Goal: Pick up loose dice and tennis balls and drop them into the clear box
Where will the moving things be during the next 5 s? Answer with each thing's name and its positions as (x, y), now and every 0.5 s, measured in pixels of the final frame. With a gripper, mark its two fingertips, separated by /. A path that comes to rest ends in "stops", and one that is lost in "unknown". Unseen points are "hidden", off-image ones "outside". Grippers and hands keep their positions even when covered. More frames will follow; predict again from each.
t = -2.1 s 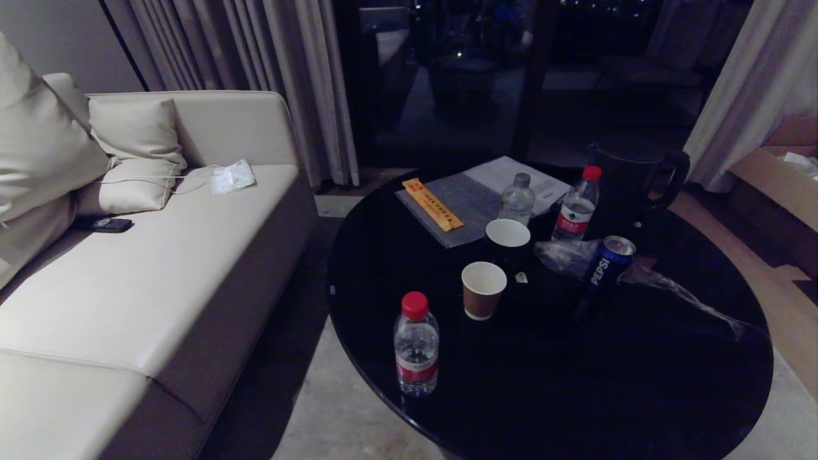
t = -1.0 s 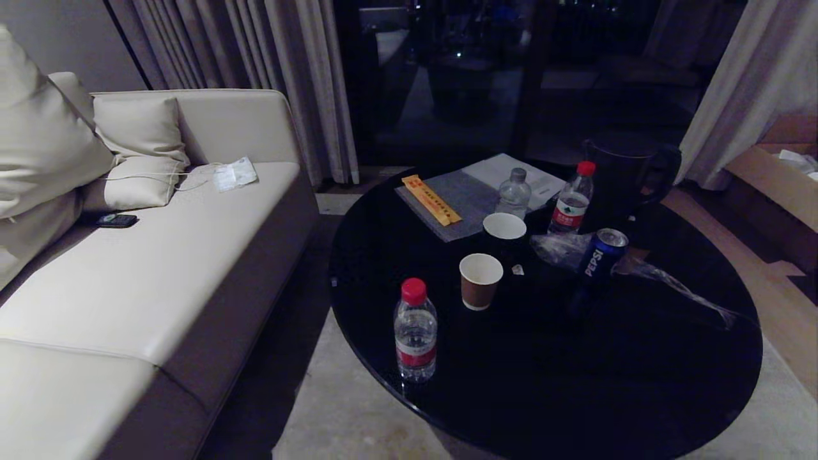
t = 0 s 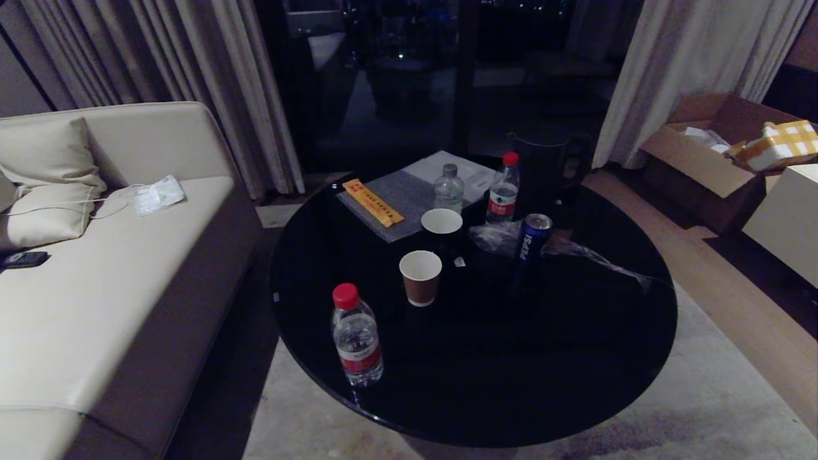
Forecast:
translucent plastic lid: hidden hidden hidden hidden (660, 457) (645, 426) (635, 410) (575, 384) (514, 358) (478, 343) (459, 336)

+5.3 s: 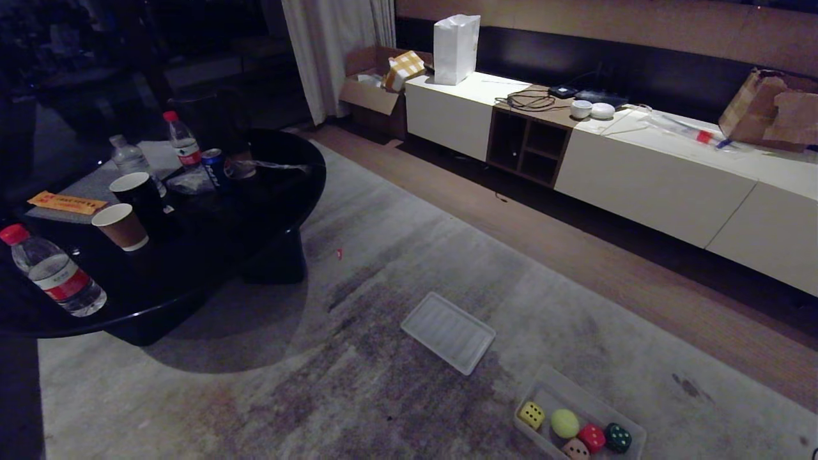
translucent plastic lid: (449, 332) (449, 312) (450, 293) (451, 273) (452, 253) (454, 234) (457, 214) (460, 192) (464, 173) (468, 154) (472, 138)

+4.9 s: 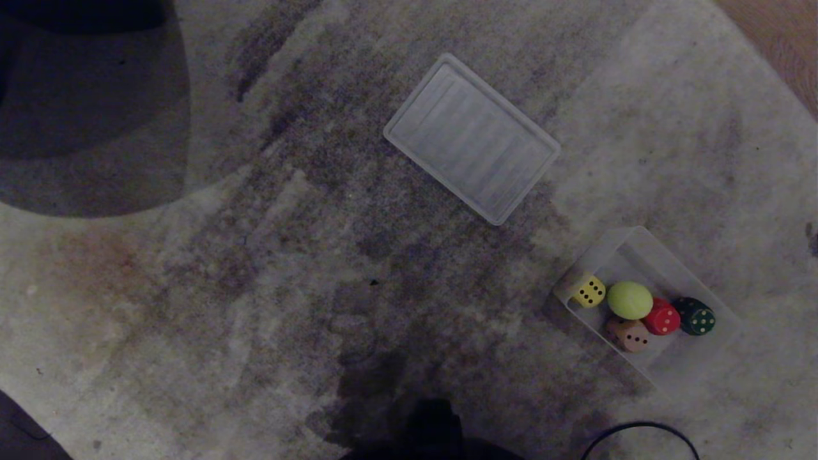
yellow-green tennis ball: hidden hidden (682, 289) (629, 266) (616, 270) stops
robot's right gripper: outside (779, 360)/outside (649, 277)/(681, 286) (618, 266)/(661, 277) (641, 284)/(693, 297) (732, 373)/(734, 373) outside outside outside stops

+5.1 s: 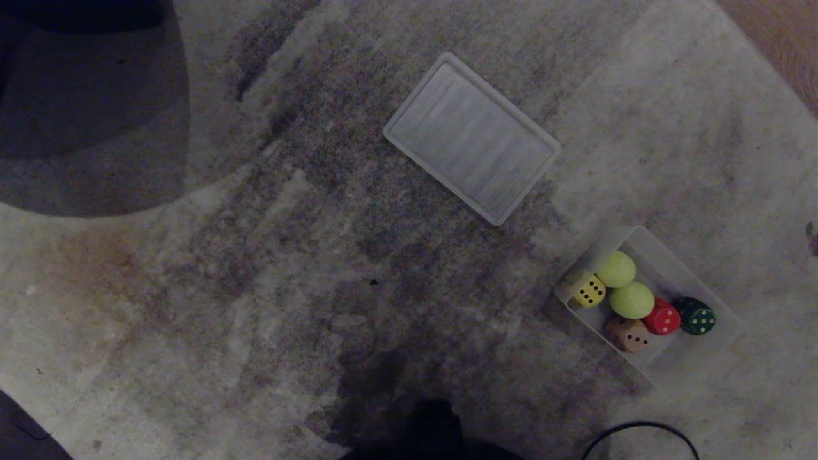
yellow-green tennis ball: (615, 270) (612, 268) (659, 298) (684, 315) (686, 317) (686, 317) (686, 333) stops
translucent plastic lid: (472, 138) (469, 137) (538, 149) (576, 156) (580, 157) (580, 157) (580, 175) stops
robot's right gripper: outside outside outside outside outside outside outside outside outside (768, 321)/(769, 322) (664, 232)/(679, 238)

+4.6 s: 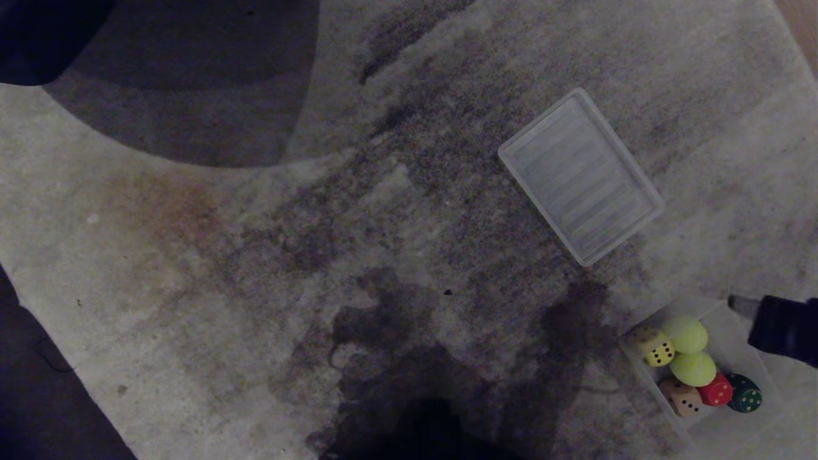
yellow-green tennis ball: (686, 335) (686, 335) (686, 335) (686, 335) (686, 335) (686, 335) (686, 335) hidden (686, 335) (686, 332) (687, 317)
translucent plastic lid: (580, 176) (580, 176) (580, 176) (581, 180) (581, 192) (596, 205) (646, 256) (709, 357) (741, 444) (741, 453) (740, 453)
robot's right gripper: (740, 302)/(741, 302) (652, 224)/(673, 234) (618, 224)/(652, 248) (614, 240)/(645, 261) (624, 256)/(626, 257) (652, 251)/(654, 252) (737, 296)/(739, 297) outside outside outside outside

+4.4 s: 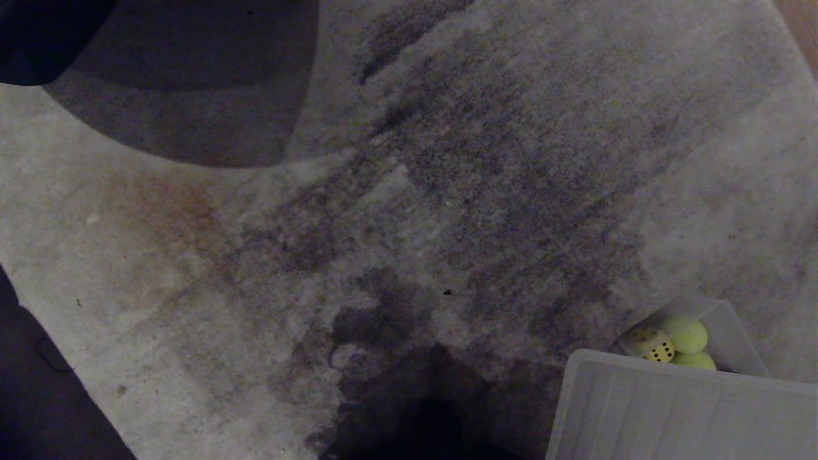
yellow-green tennis ball: (686, 335) (687, 320) (687, 306) (688, 287) (682, 256) (650, 237) (617, 223) (583, 210) (559, 199) stops
translucent plastic lid: (741, 454) (740, 453) (739, 452) (738, 452) (740, 456) (738, 452) (739, 445) (740, 437) (738, 394) (707, 253) (637, 185)
robot's right gripper: outside outside outside outside outside outside outside outside outside outside (701, 232)/(703, 234)

